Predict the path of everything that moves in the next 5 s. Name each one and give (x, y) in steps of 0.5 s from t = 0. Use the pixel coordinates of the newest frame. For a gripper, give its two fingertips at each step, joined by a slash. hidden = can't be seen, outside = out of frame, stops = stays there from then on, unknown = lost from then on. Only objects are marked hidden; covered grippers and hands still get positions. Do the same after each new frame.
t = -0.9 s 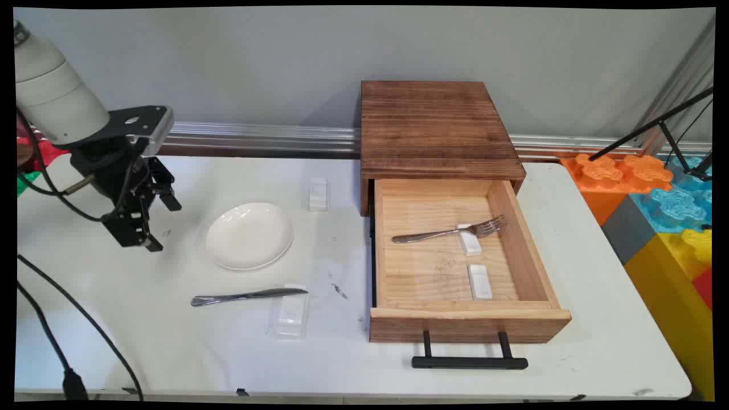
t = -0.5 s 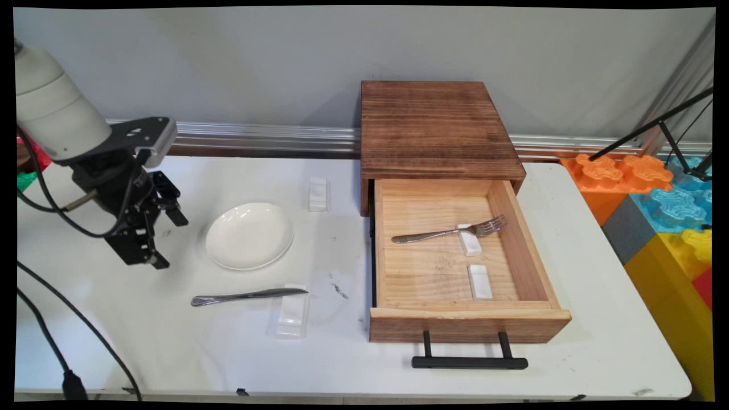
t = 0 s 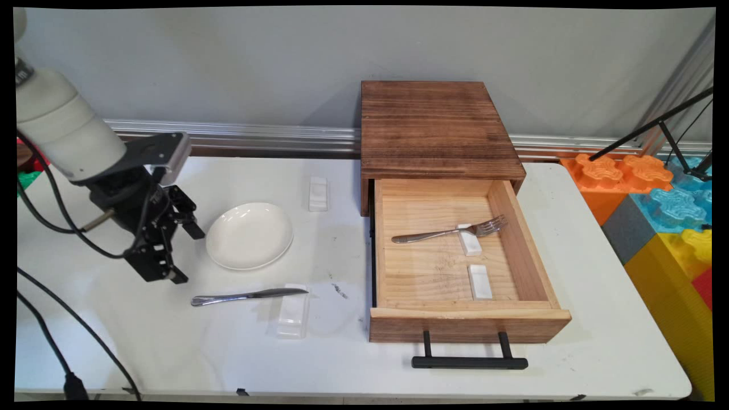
black robot gripper: (182, 280)/(200, 236) (199, 290)/(214, 244) (214, 298)/(225, 252) (226, 306)/(232, 260) (231, 311)/(236, 266) (235, 316)/(239, 270) (239, 319)/(241, 274) (242, 314)/(243, 284) (245, 309)/(245, 293) stops

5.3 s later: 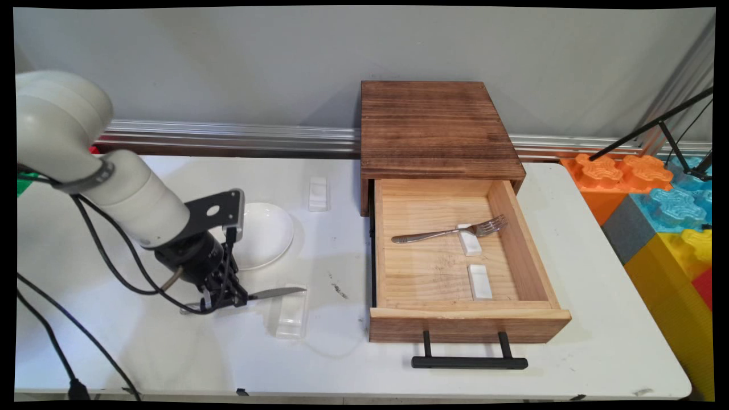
silver table knife: (244, 298) (246, 272) (274, 243) (315, 221) (360, 208) (401, 204) (437, 206) (457, 221) (469, 234) (472, 243) (472, 251)
black robot gripper: (243, 302)/(243, 295) (246, 277)/(245, 269) (274, 248)/(273, 240) (315, 227)/(314, 217) (359, 214)/(358, 205) (398, 211)/(397, 202) (433, 212)/(432, 204) (452, 227)/(451, 219) (464, 240)/(462, 231) (468, 249)/(466, 241) (467, 256)/(465, 248)

